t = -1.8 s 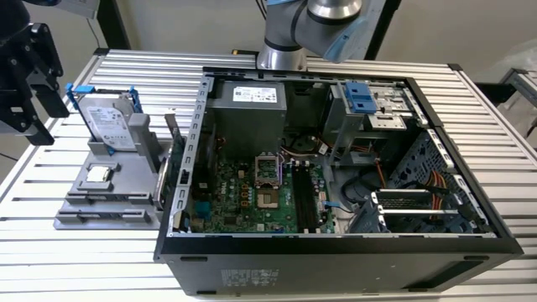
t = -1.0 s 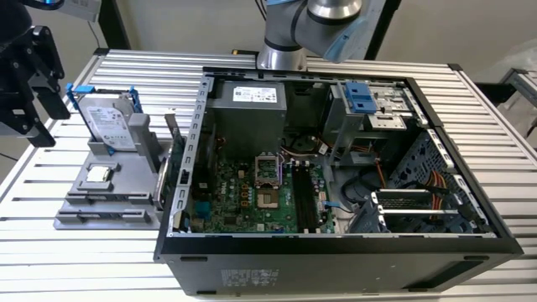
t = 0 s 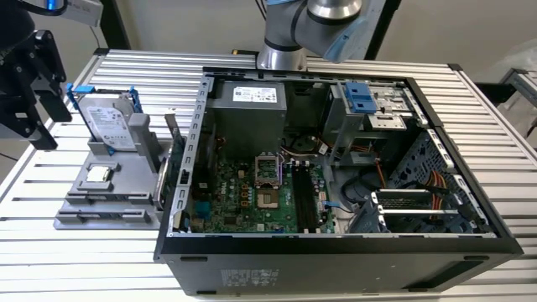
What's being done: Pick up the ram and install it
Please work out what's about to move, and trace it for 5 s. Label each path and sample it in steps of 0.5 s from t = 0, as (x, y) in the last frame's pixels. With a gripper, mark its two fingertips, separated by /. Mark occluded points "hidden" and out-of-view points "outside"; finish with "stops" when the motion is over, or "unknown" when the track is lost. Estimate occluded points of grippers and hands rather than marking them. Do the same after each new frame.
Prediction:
gripper: (64, 103)/(36, 153) (65, 105)/(37, 154) (66, 106)/(38, 156) (67, 108)/(40, 158) (68, 110)/(41, 160) (69, 112)/(43, 161) (70, 114)/(44, 163) (71, 116)/(46, 165) (72, 118)/(47, 167) (73, 119)/(49, 169) (75, 121)/(50, 170)

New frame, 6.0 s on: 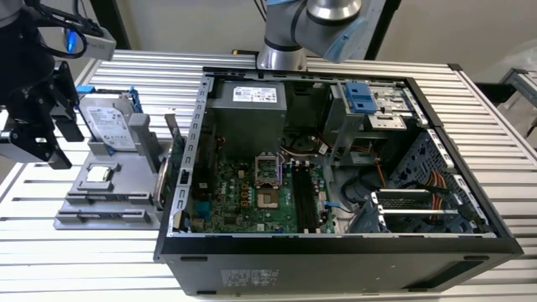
gripper: (76, 124)/(52, 174) (77, 127)/(53, 176) (77, 129)/(53, 178) (78, 130)/(54, 180) (78, 132)/(55, 182) (78, 135)/(56, 184) (80, 136)/(57, 186) (81, 138)/(59, 188) (82, 141)/(60, 190) (83, 143)/(62, 192) (85, 145)/(64, 194)

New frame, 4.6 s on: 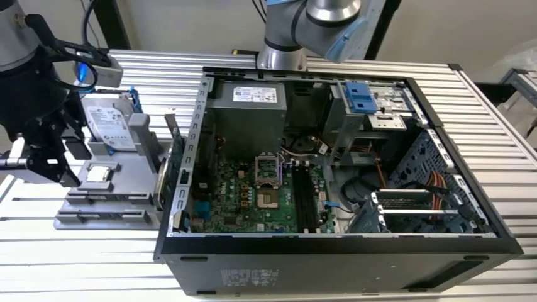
gripper: (84, 143)/(62, 192) (85, 145)/(64, 194) (86, 147)/(66, 196) (87, 149)/(67, 197) (88, 151)/(69, 199) (89, 152)/(70, 201) (91, 154)/(71, 203) (92, 156)/(73, 204) stops

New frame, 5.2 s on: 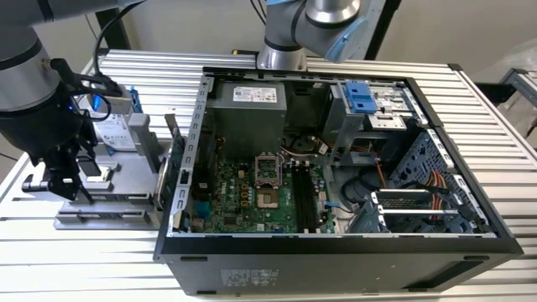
gripper: (94, 161)/(76, 208) (94, 162)/(76, 210) (95, 163)/(77, 211) (96, 165)/(79, 213) (97, 167)/(80, 214) (97, 168)/(80, 215) (98, 170)/(81, 217) (99, 171)/(82, 218) (100, 173)/(83, 220) stops

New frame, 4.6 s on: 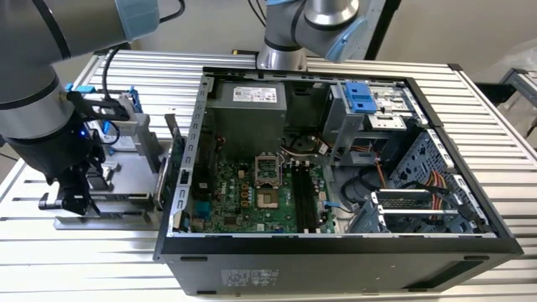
gripper: (101, 175)/(85, 221) (102, 176)/(86, 223) (103, 178)/(87, 224) (104, 180)/(88, 226) (104, 181)/(88, 227) (104, 182)/(88, 229) (105, 184)/(88, 230) (105, 185)/(89, 231) stops

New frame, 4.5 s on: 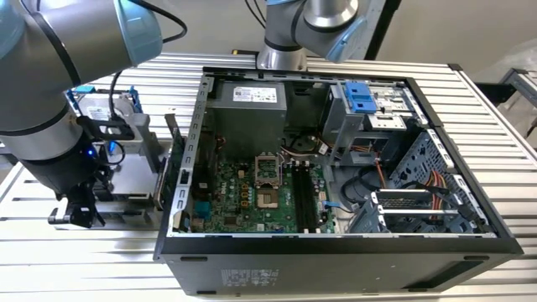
gripper: (106, 187)/(90, 233) (107, 189)/(91, 235) (108, 190)/(92, 236) (108, 191)/(92, 237) (108, 192)/(93, 238) (108, 192)/(93, 238) (104, 218)/(104, 218) stops

